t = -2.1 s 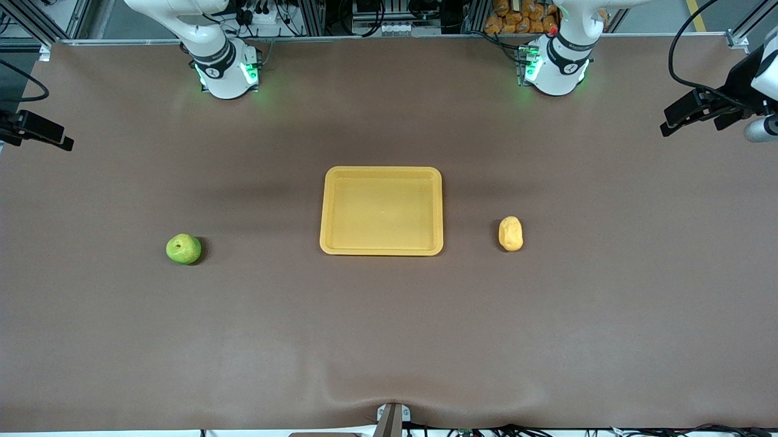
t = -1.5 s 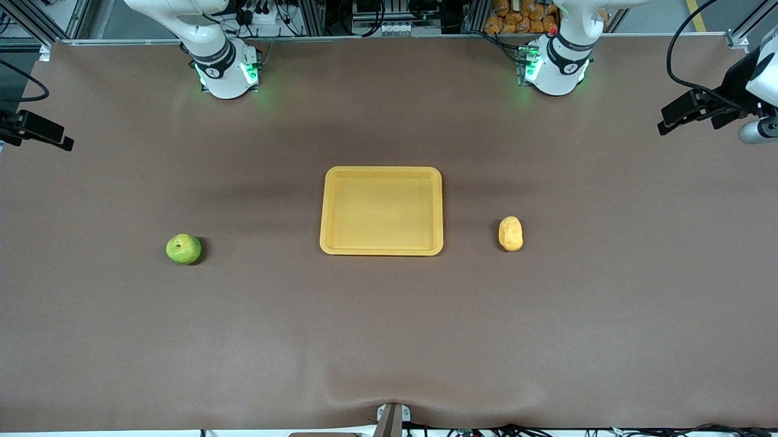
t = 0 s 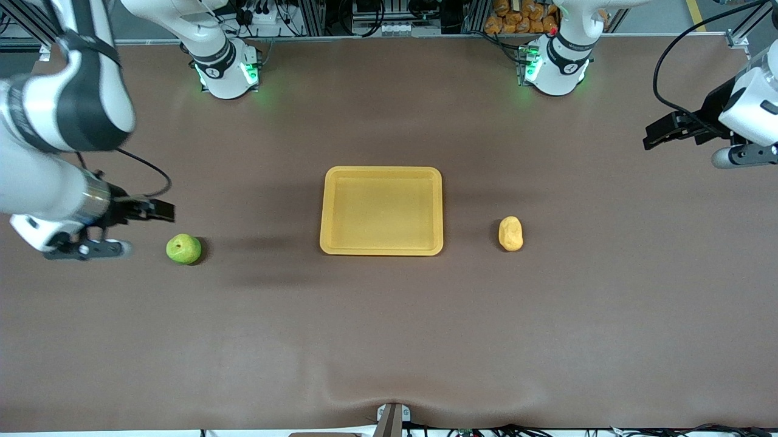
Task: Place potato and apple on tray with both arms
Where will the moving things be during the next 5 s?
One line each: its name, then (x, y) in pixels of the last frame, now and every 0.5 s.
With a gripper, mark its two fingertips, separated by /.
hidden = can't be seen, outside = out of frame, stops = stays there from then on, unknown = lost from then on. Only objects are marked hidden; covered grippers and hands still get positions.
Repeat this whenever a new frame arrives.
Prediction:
green apple: (184, 249) (184, 249) (184, 249) (184, 249) (184, 249) (184, 249) (184, 249) (184, 249) (184, 249) (187, 242) (191, 232)
robot's left gripper: (651, 147)/(700, 141) (636, 160)/(683, 155) (614, 172)/(658, 168) (602, 180)/(646, 177) (585, 196)/(626, 192) (556, 212)/(593, 206) (539, 224)/(574, 219) (516, 233)/(549, 230) (505, 238)/(534, 235) (506, 237)/(523, 235) (501, 238)/(518, 238)
robot's right gripper: (129, 220)/(171, 217) (142, 232)/(183, 225) (126, 242)/(164, 231) (130, 242)/(165, 234) (134, 243)/(168, 236) (131, 250)/(164, 246) (146, 260)/(177, 257) (156, 254)/(186, 255) (164, 248)/(193, 250) (169, 247)/(195, 249) (171, 237)/(197, 237)

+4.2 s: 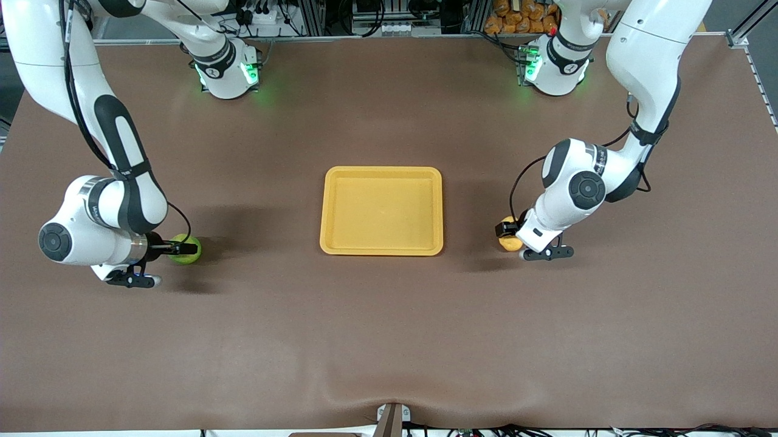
green apple: (184, 249) (188, 239) (200, 228) (256, 212) (306, 207) (334, 209) (342, 208) stops
yellow potato: (511, 233) (503, 234) (494, 235) (467, 231) (441, 227) (427, 225) stops
robot's left gripper: (504, 237)/(530, 235) (506, 237)/(523, 236) (491, 236)/(508, 236) (467, 235)/(486, 236) (434, 225)/(453, 226) (420, 224)/(437, 225) (420, 224)/(437, 225) (417, 224)/(441, 224) (422, 231)/(453, 230) (468, 237)/(504, 234) (579, 227)/(622, 218)
robot's right gripper: (165, 247)/(194, 249) (169, 246)/(194, 248) (182, 227)/(207, 227) (239, 205)/(266, 212) (296, 198)/(317, 216) (326, 195)/(342, 216) (335, 193)/(353, 217) (322, 196)/(339, 222) (261, 202)/(284, 224) (194, 220)/(219, 233) (129, 200)/(161, 207)

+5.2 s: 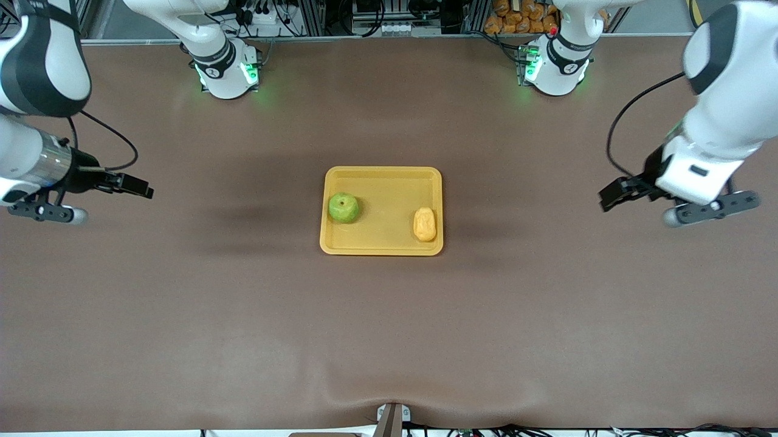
robot's left gripper: (611, 209)/(656, 198) (671, 185)/(722, 178) (674, 172)/(728, 165) (661, 151)/(715, 146) (666, 138)/(721, 132) (671, 135)/(726, 128) (676, 131)/(732, 125) (677, 131)/(734, 124) (677, 131)/(733, 124) (673, 130)/(729, 124) (671, 130)/(726, 124)
robot's right gripper: (114, 189)/(150, 193) (84, 168)/(125, 171) (74, 160)/(116, 163) (72, 155)/(115, 158) (66, 154)/(109, 157) (61, 153)/(105, 156) (71, 153)/(115, 154) (73, 151)/(117, 152) (65, 152)/(109, 155) (53, 152)/(99, 156) (73, 150)/(122, 153)

